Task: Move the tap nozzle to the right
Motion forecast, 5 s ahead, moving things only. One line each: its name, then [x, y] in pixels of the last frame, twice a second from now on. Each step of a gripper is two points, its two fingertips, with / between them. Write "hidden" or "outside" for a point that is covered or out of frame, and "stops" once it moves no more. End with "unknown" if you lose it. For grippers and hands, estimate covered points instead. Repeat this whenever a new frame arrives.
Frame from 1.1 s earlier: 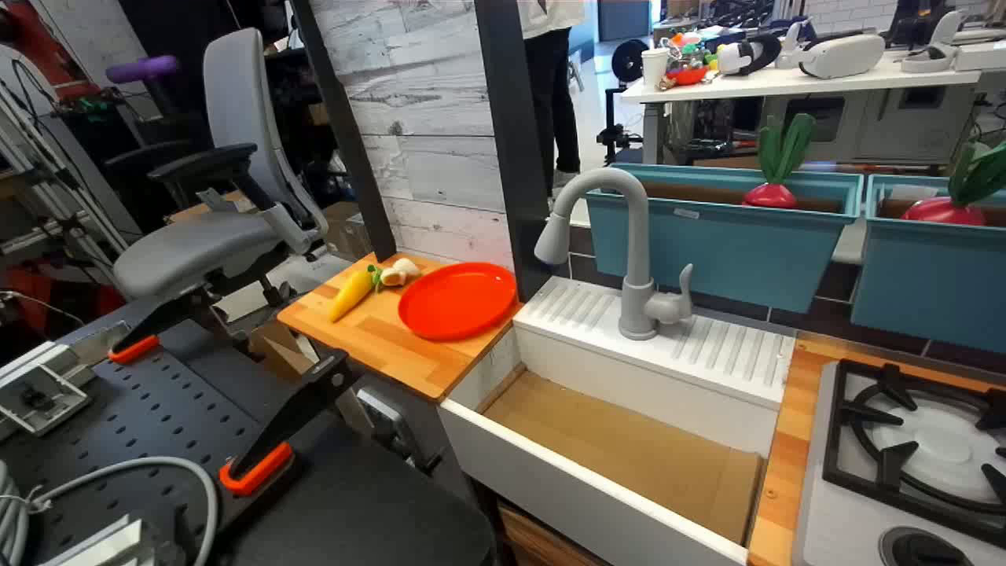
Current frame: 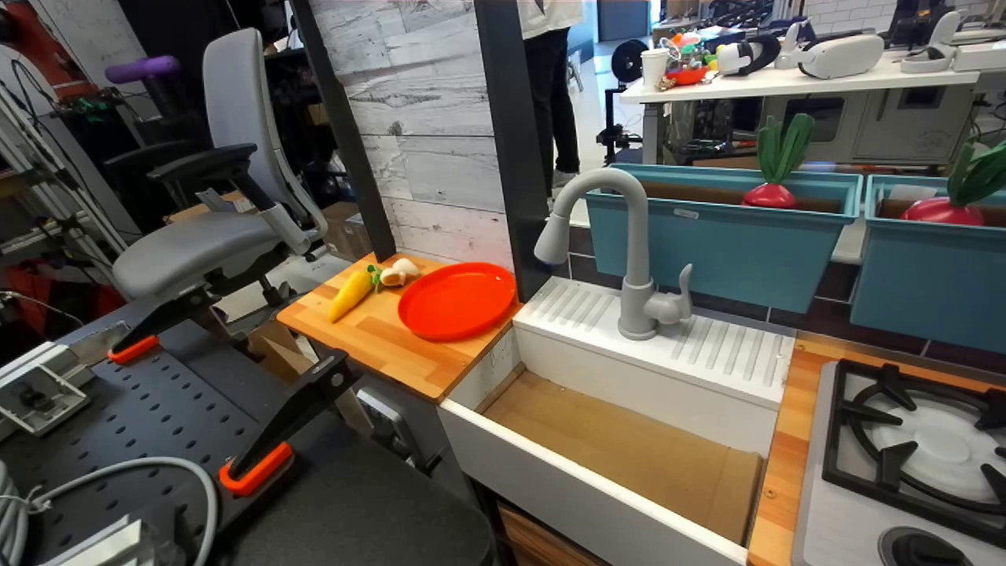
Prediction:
gripper: outside [343, 125]/[291, 110] [417, 207]/[370, 173] [420, 205]/[372, 171] [420, 205]/[372, 171] [420, 205]/[372, 171] [429, 180]/[393, 147] [504, 156]/[474, 125] [552, 196]/[528, 159] [567, 212]/[547, 175] [575, 220]/[557, 185]

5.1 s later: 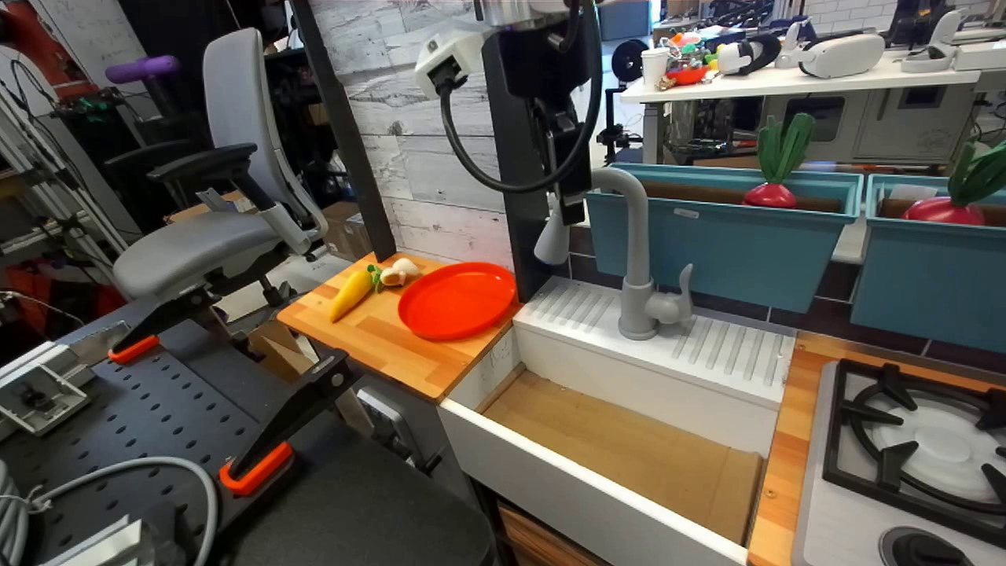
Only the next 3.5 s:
gripper: [574, 222]/[558, 192] [567, 227]/[562, 217] [574, 234]/[564, 225] [594, 242]/[578, 235] [613, 248]/[579, 235] [643, 256]/[567, 228] [594, 234]/[523, 209] [502, 193]/[431, 180]

